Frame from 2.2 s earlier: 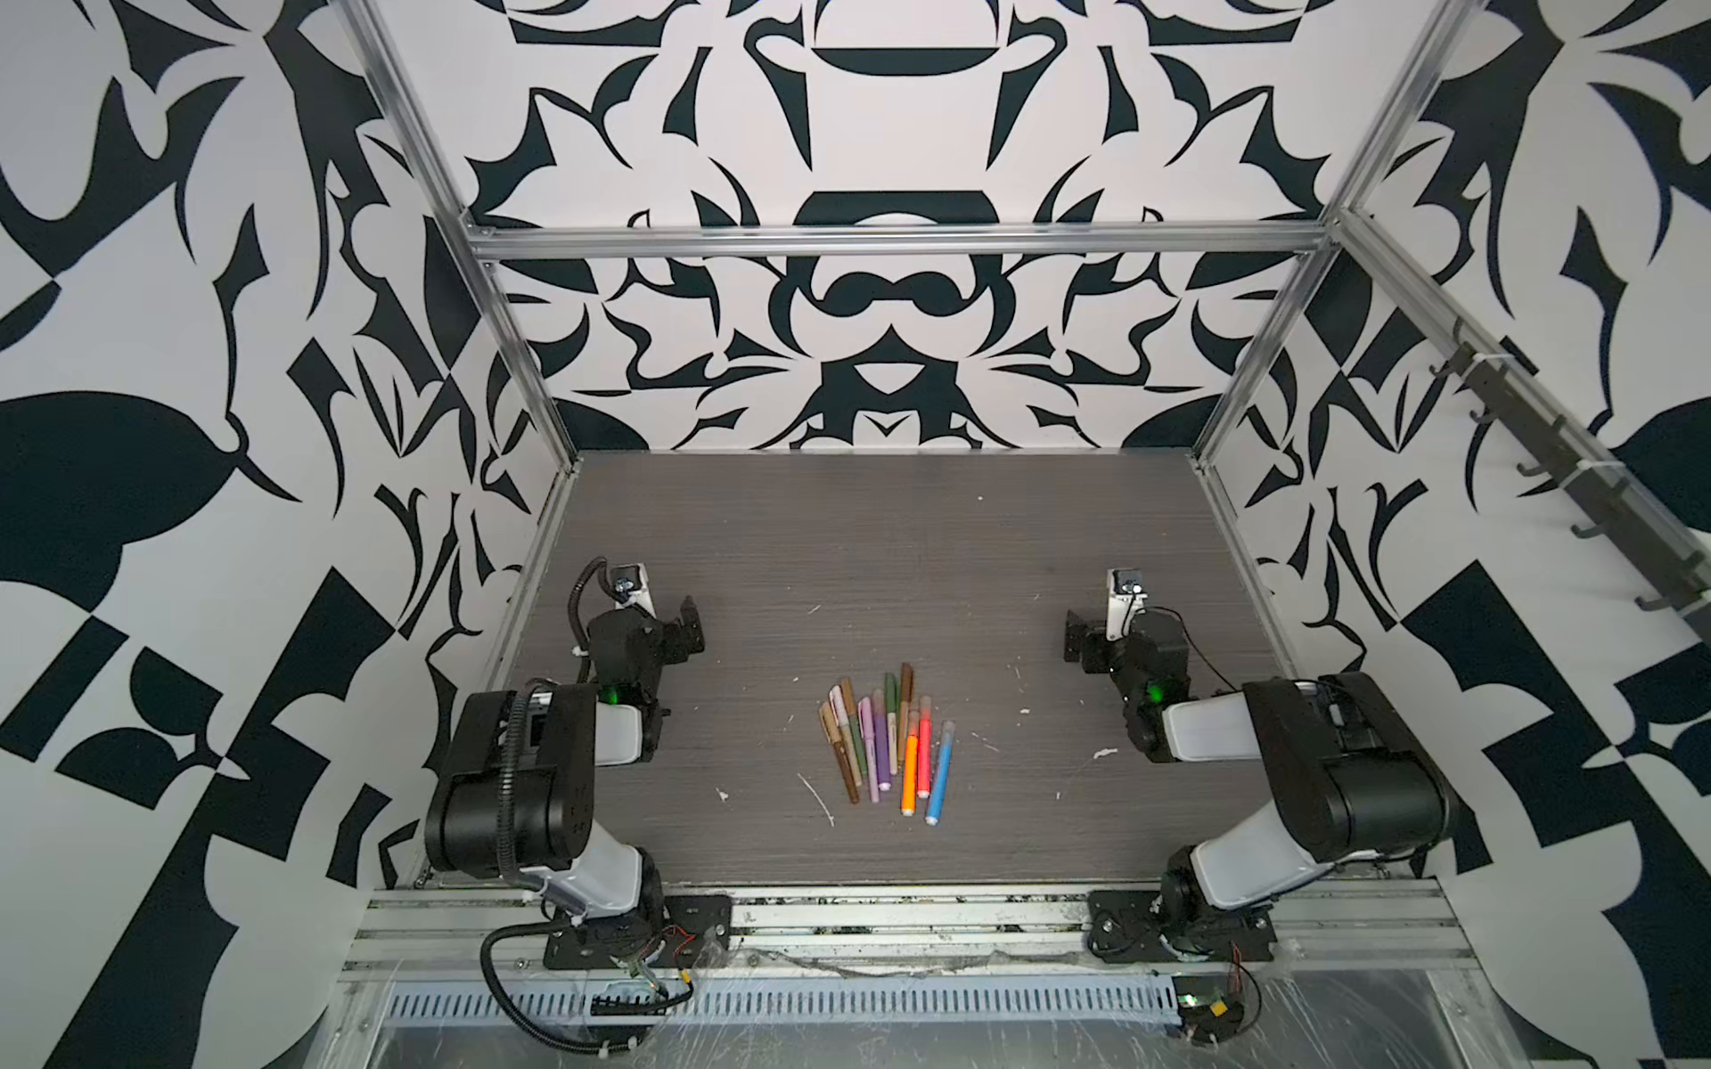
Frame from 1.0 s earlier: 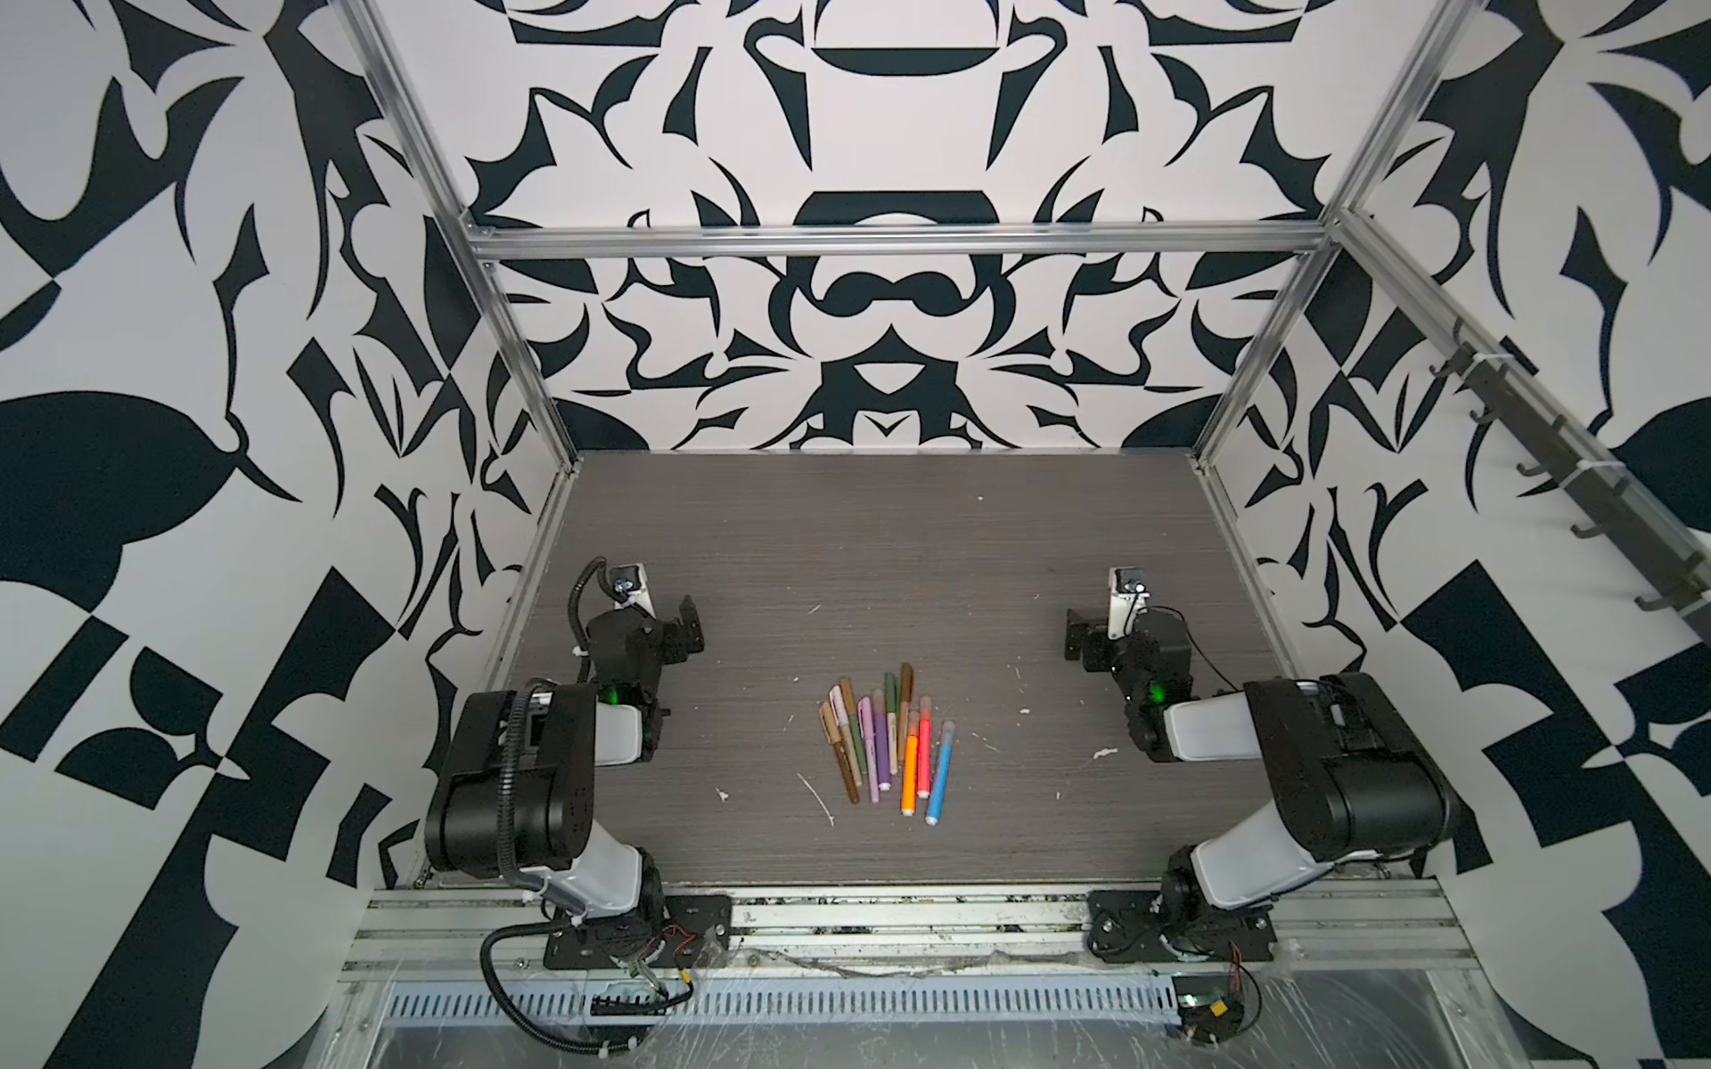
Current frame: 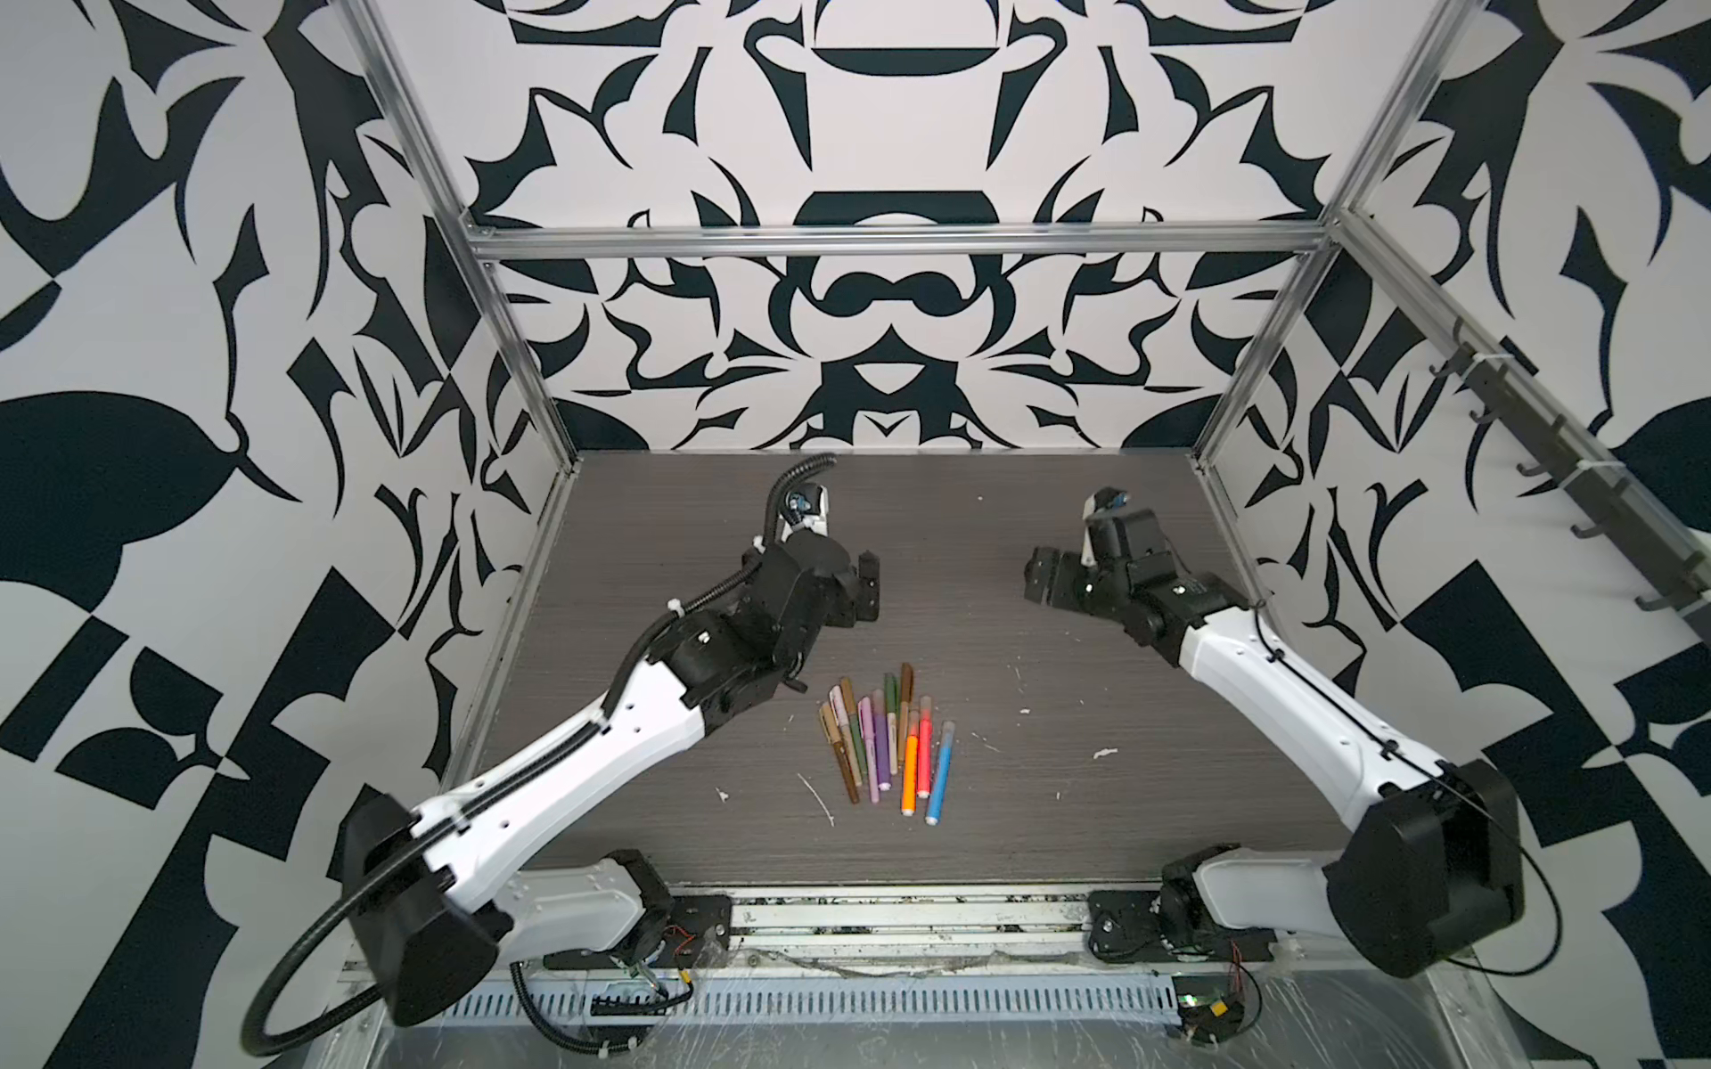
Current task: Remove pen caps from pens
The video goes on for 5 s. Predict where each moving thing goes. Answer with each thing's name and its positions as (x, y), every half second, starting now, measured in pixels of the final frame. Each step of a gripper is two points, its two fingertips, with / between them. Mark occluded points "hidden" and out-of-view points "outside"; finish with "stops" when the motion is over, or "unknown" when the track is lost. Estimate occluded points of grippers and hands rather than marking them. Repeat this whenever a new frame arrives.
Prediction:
blue highlighter pen: (941, 772) (941, 772) (941, 772) (941, 772) hidden hidden hidden hidden hidden hidden (946, 641)
clear pen cap: (949, 732) (949, 732) hidden hidden hidden hidden hidden hidden hidden hidden (930, 599)
left gripper: (869, 553)/(872, 575) (813, 617)/(821, 649) (809, 643)/(817, 675) (805, 668)/(813, 700) (812, 674)/(817, 701) (822, 675)/(823, 695) (831, 676)/(829, 690) (823, 681)/(819, 695) (815, 687)/(810, 700) (852, 648)/(849, 660) (889, 609)/(888, 620)
right gripper: (1035, 551)/(1027, 575) (1021, 714)/(1019, 748) (978, 739)/(991, 762) (934, 765)/(963, 775) (924, 777)/(957, 785) (923, 787)/(957, 795) (922, 796)/(957, 804) (929, 799)/(954, 804) (936, 802)/(952, 804) (940, 747)/(956, 745) (945, 693)/(961, 686)

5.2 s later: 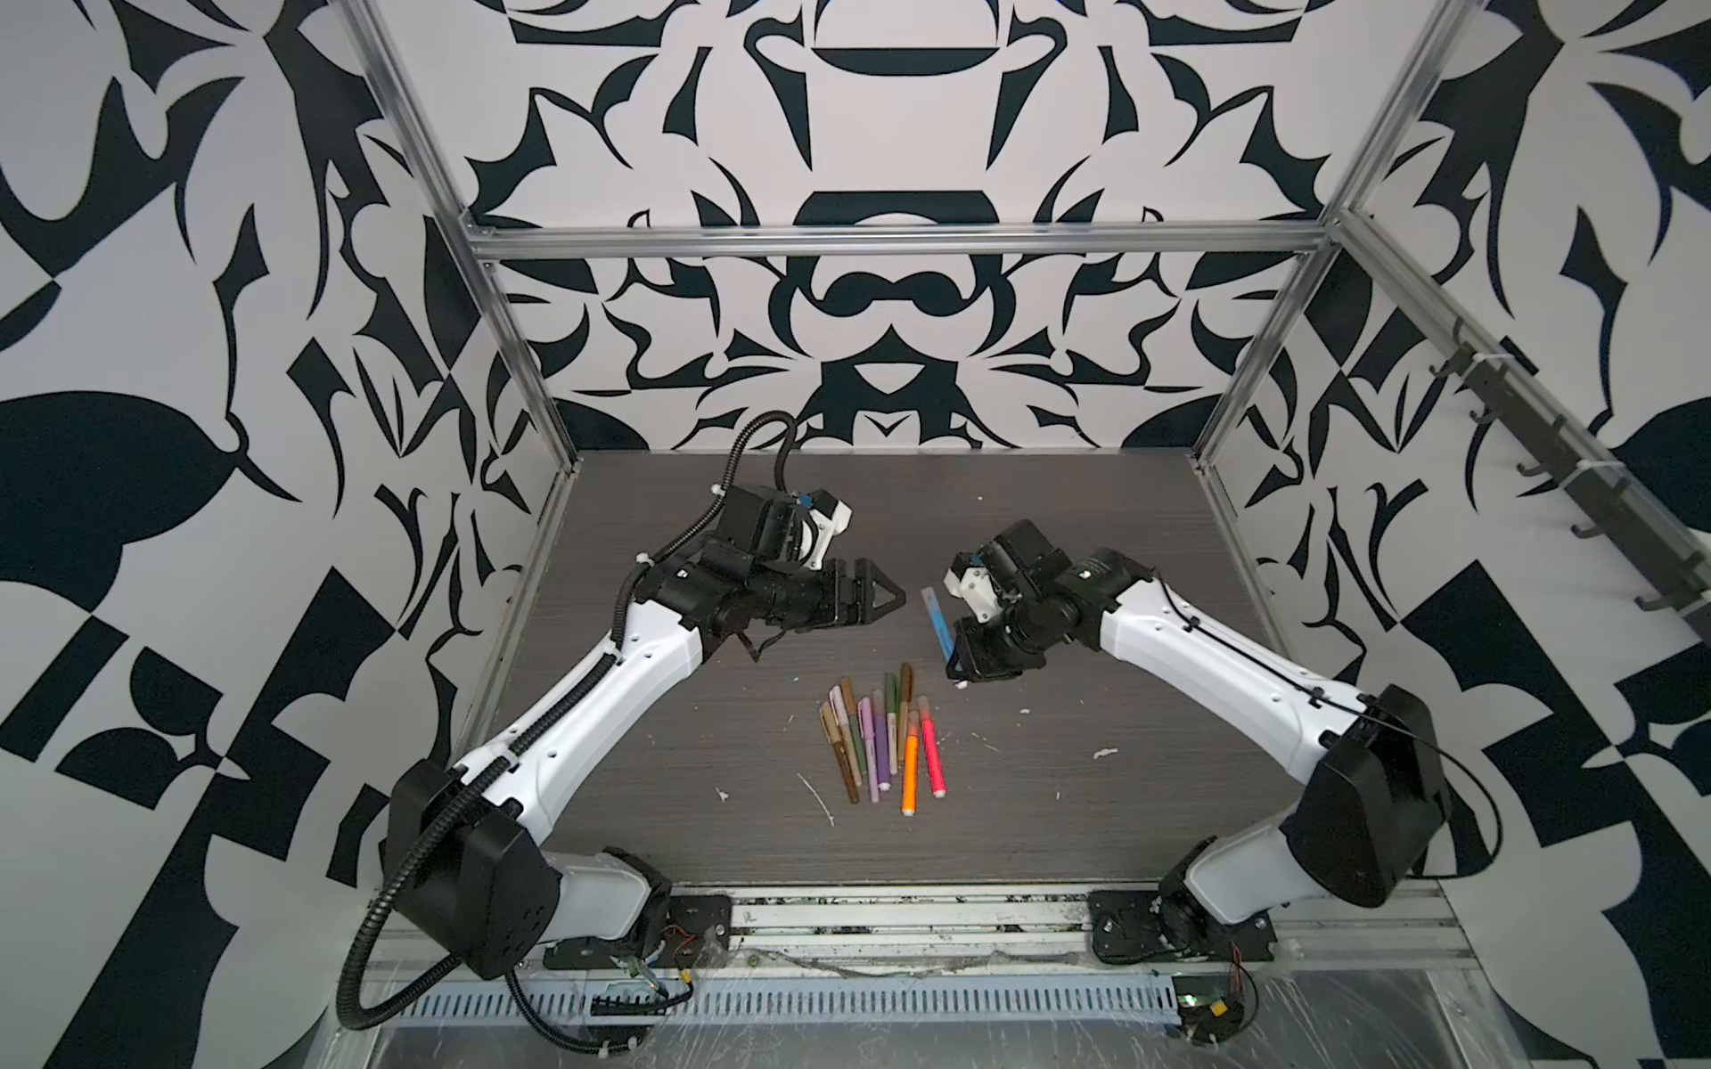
blue highlighter pen: (946, 641) (922, 639) (933, 631) (923, 629) (921, 625) (926, 623) (933, 624) (948, 651) (966, 657) (984, 656) (1002, 655)
clear pen cap: (930, 599) (901, 599) (912, 591) (904, 589) (904, 583) (908, 578) (900, 551) (845, 476) (799, 528) (770, 575) (741, 623)
left gripper: (904, 593)/(904, 604) (917, 567)/(914, 580) (920, 575)/(917, 588) (918, 569)/(909, 586) (917, 565)/(906, 582) (920, 564)/(908, 580) (914, 539)/(901, 555) (860, 463)/(847, 478) (810, 518)/(796, 531) (780, 569)/(764, 578) (751, 620)/(732, 625)
right gripper: (946, 671)/(962, 663) (930, 673)/(946, 663) (936, 660)/(952, 649) (928, 660)/(942, 649) (923, 657)/(938, 646) (919, 648)/(938, 639) (917, 643)/(941, 634) (932, 672)/(956, 662) (953, 676)/(975, 668) (972, 673)/(995, 668) (992, 671)/(1016, 668)

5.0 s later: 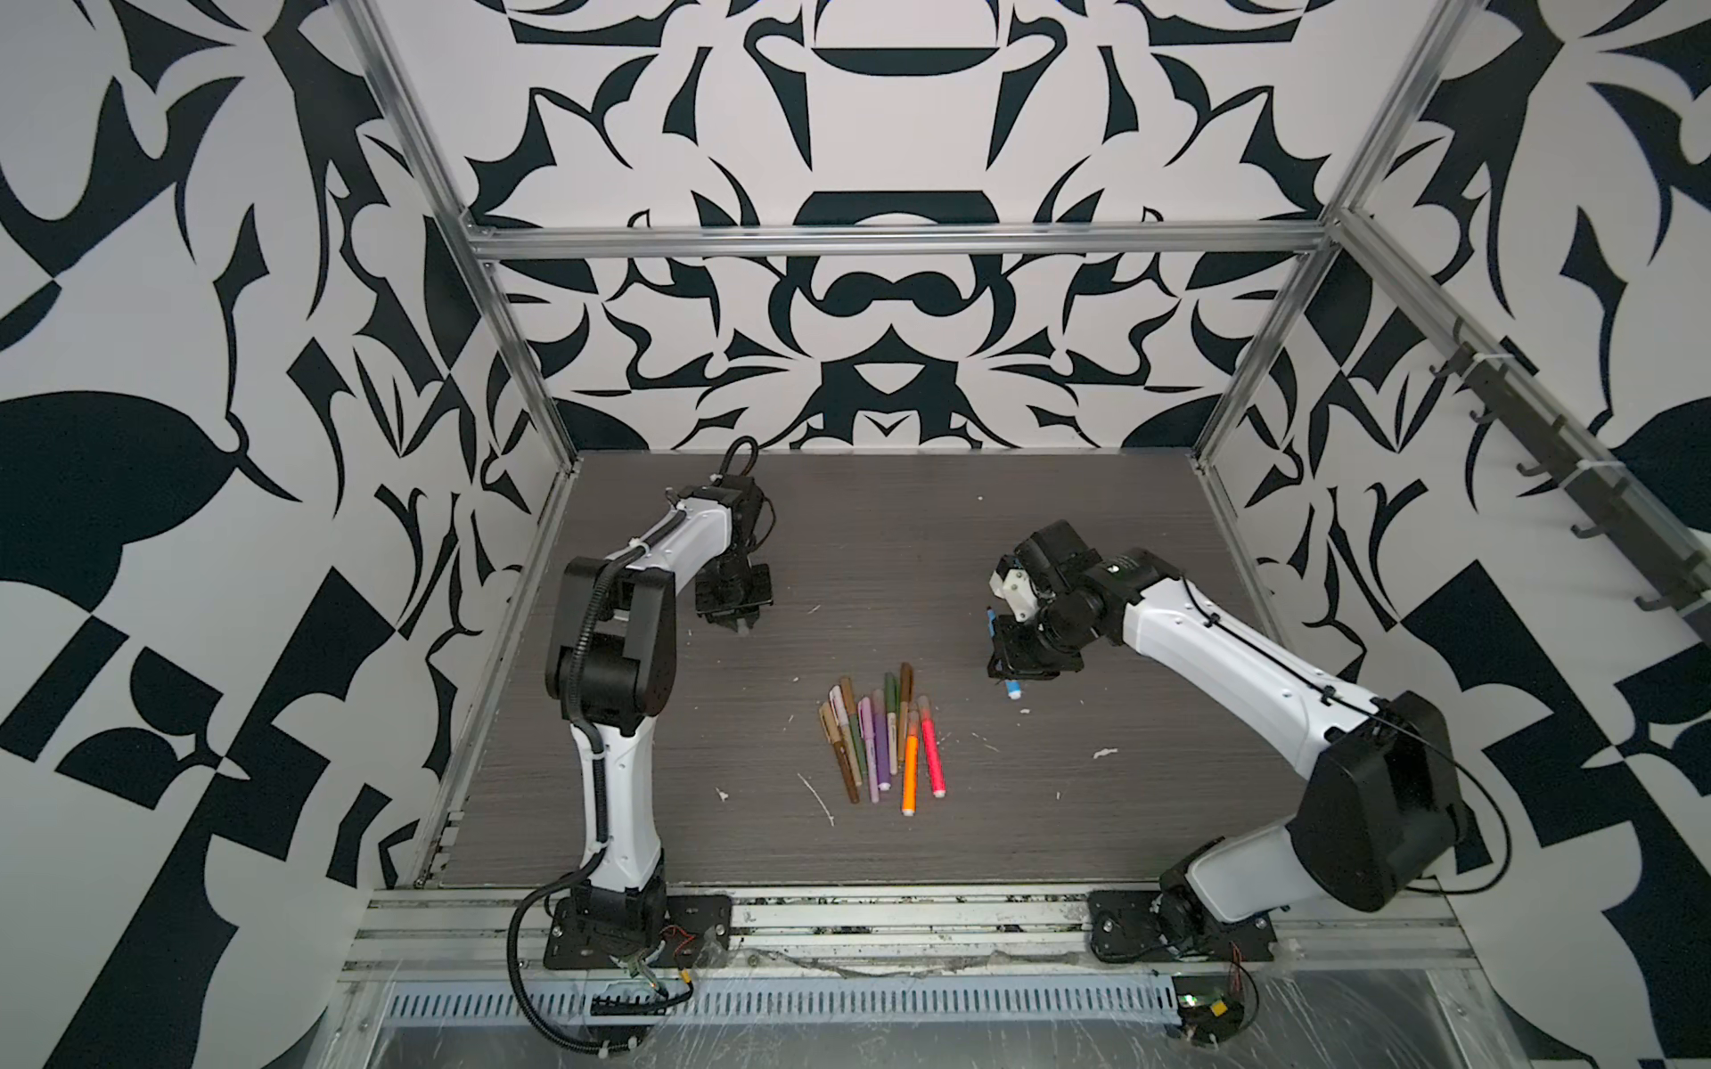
blue highlighter pen: (1002, 655) (1004, 647) (999, 621) (990, 595) stops
clear pen cap: (741, 623) (744, 638) (746, 644) (747, 644) (749, 644) (749, 644) (749, 641) (757, 620) (760, 626) (766, 634) (788, 649)
left gripper: (751, 620)/(732, 625) (757, 620)/(729, 625) (763, 613)/(731, 628) (770, 605)/(738, 633) (774, 618)/(742, 650) (773, 631)/(741, 657) (759, 628)/(738, 644) (765, 599)/(746, 615) (773, 594)/(756, 603) (781, 592)/(766, 593) (774, 560)/(769, 572)
right gripper: (992, 671)/(1016, 668) (994, 665)/(1018, 662) (989, 639)/(1013, 636) (978, 607)/(1008, 604) (981, 598)/(1014, 596) (1005, 599)/(1032, 599) (1024, 631)/(1048, 633) (1027, 631)/(1051, 633) (1028, 635)/(1052, 638) (1028, 640)/(1052, 642) (1004, 633)/(1028, 634)

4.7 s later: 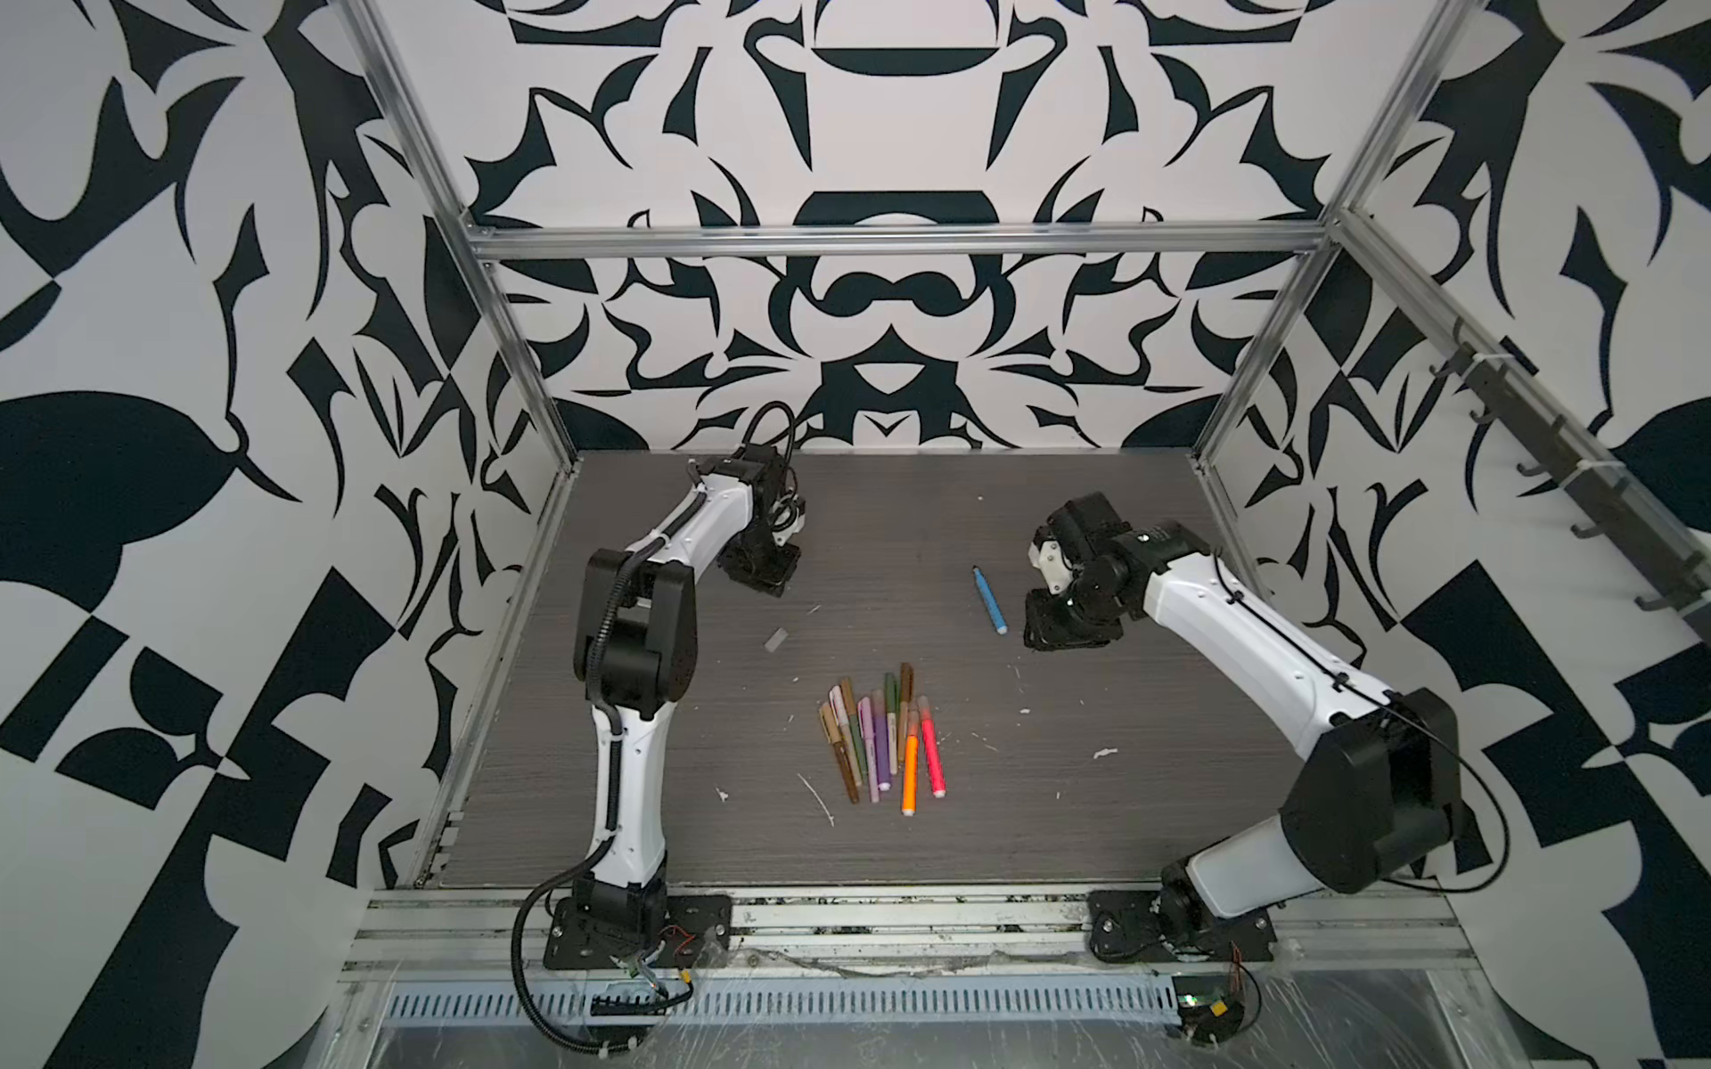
clear pen cap: (775, 641) (797, 655) (813, 665) (821, 669) (824, 671) hidden hidden hidden hidden (829, 663) (831, 657)
left gripper: (783, 593)/(767, 593) (767, 537)/(770, 559) (746, 575)/(730, 596) (746, 631)/(732, 646) (805, 652)/(794, 665) (818, 667)/(807, 680) (827, 676)/(816, 690) (829, 674)/(817, 687) (829, 667)/(815, 680) (829, 657)/(815, 670) (832, 650)/(820, 664)
right gripper: (1027, 641)/(1051, 644) (989, 628)/(1013, 628) (938, 599)/(962, 596) (956, 617)/(981, 618) (992, 649)/(1016, 652) (994, 653)/(1016, 659) (997, 655)/(1018, 664) (1002, 656)/(1023, 668) stops

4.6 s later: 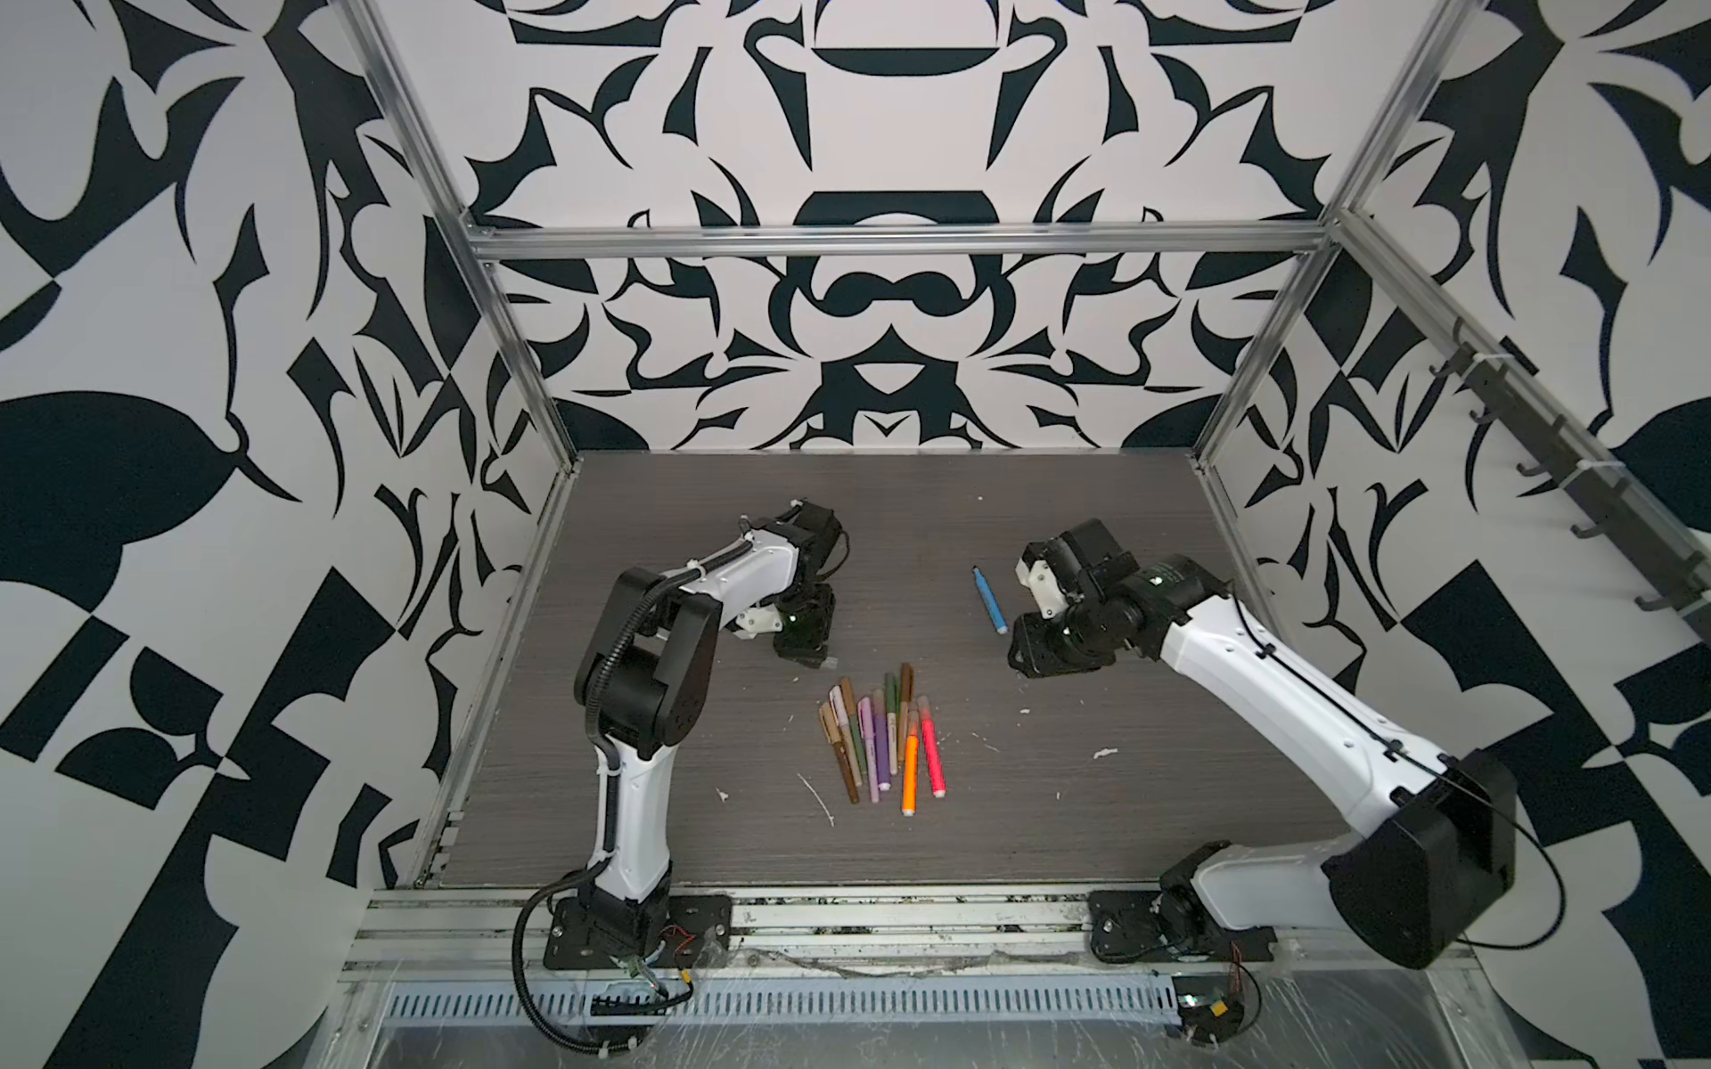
clear pen cap: (829, 663) (831, 656) (834, 649) (764, 636) (695, 628) (690, 620) (708, 622) stops
left gripper: (829, 655)/(815, 668) (833, 649)/(821, 663) (837, 644)/(826, 657) (771, 629)/(757, 639) (706, 620)/(687, 625) (700, 612)/(679, 615) (719, 614)/(697, 619) (743, 605)/(698, 626) (743, 564)/(705, 588) (744, 526)/(728, 545) (766, 519)/(751, 538)
right gripper: (1011, 660)/(1032, 673) (1011, 660)/(1032, 673) (1011, 660)/(1032, 673) (994, 647)/(1015, 658) (970, 628)/(992, 636) (976, 636)/(1000, 644) (982, 645)/(1006, 653) (987, 648)/(1011, 656) (972, 659)/(994, 672) (937, 655)/(957, 673) (894, 617)/(912, 633)

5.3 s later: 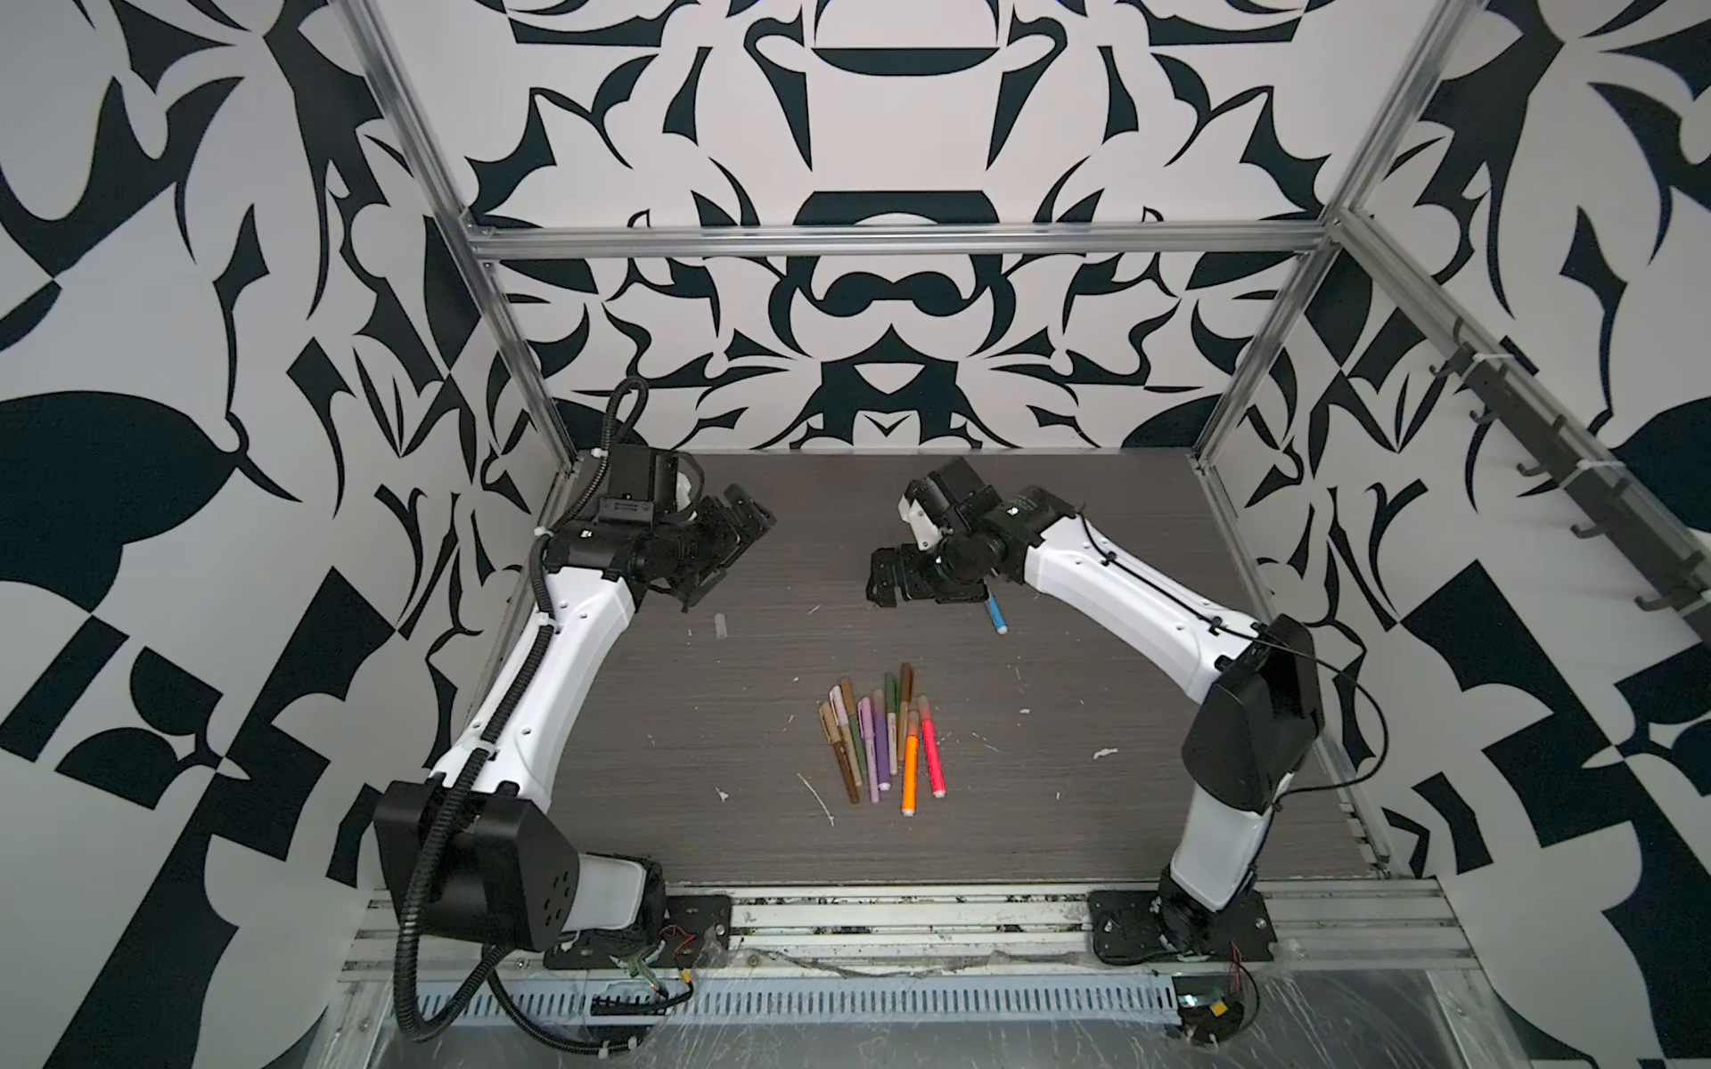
hot pink highlighter pen: (933, 746) (933, 746) (934, 745) (935, 744) (941, 721) (957, 634) (934, 635) (940, 629) (942, 623) (944, 617) (941, 588)
green pen: (893, 724) (893, 724) (888, 724) (876, 724) (863, 725) stops
purple highlighter pen: (882, 743) (882, 743) (878, 743) (869, 743) (858, 745) stops
ochre pen: (855, 727) (855, 727) (849, 729) (832, 735) (818, 740) stops
pale pink pen: (847, 735) (847, 735) (840, 736) (822, 740) (807, 743) stops
brown pen with tan cap: (839, 754) (839, 754) (833, 755) (817, 759) stops
left gripper: (773, 516)/(759, 534) (793, 537)/(782, 555) (803, 557)/(789, 576) (798, 561)/(783, 578) (815, 562)/(799, 578) (904, 557)/(887, 572) (927, 567)/(908, 584) (934, 580)/(918, 592) (937, 580)/(921, 591) (938, 577)/(922, 588) (936, 551)/(920, 561)
right gripper: (869, 588)/(885, 604) (921, 699)/(939, 714) (936, 766)/(956, 775) (932, 775)/(952, 775) (934, 759)/(955, 752) (955, 663)/(974, 657) (936, 664)/(955, 656) (940, 659)/(959, 651) (942, 653)/(961, 645) (944, 647)/(962, 639) (941, 617)/(960, 612)

